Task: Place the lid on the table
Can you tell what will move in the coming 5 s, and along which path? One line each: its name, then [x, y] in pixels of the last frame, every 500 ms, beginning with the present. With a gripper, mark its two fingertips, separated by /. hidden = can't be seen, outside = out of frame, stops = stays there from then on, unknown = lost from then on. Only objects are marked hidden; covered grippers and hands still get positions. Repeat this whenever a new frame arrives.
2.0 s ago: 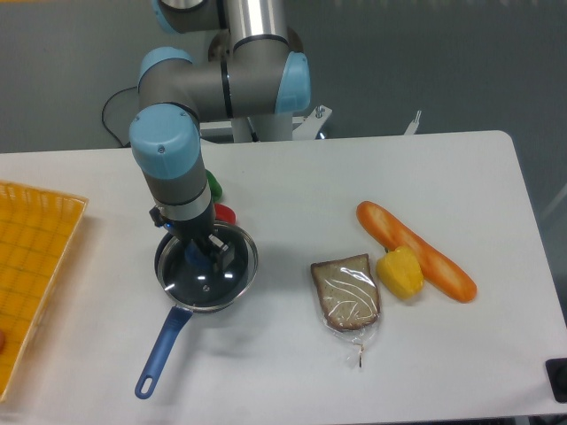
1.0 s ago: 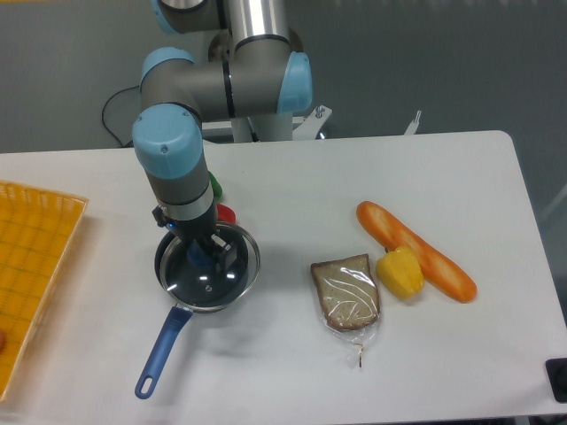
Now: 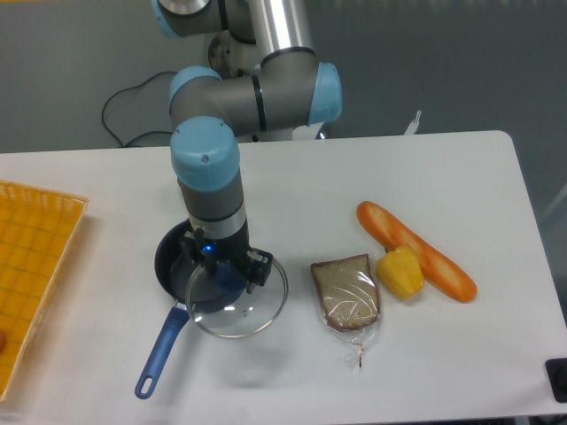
glass lid with blue knob: [237, 293] [236, 312] [237, 324] [241, 330] [248, 335] [257, 339] [260, 343] [262, 347] stops
gripper: [247, 288]/[222, 280] [246, 303]/[219, 299] [249, 316]/[221, 315] [255, 320]/[228, 320] [262, 322]/[235, 323] [271, 325]/[244, 328] [275, 328]/[248, 331] [277, 335]/[250, 338] stops

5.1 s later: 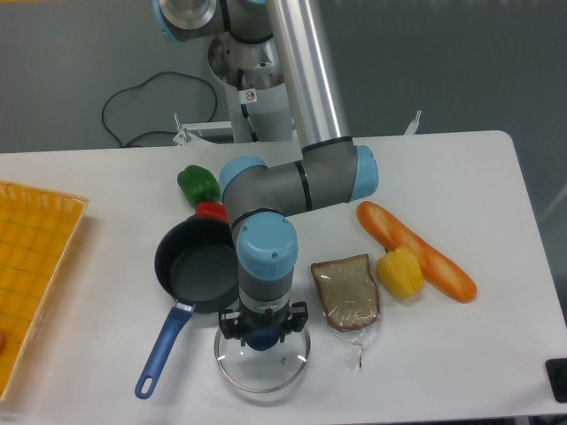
gripper: [277, 339]/[249, 342] [277, 339]/[250, 342] [277, 340]/[250, 343] [277, 341]/[250, 344] [275, 342]/[247, 345] [279, 342]/[247, 345] [281, 342]/[248, 345] [283, 342]/[248, 346] [284, 342]/[248, 346] [288, 341]/[244, 346] [294, 348]/[243, 351]

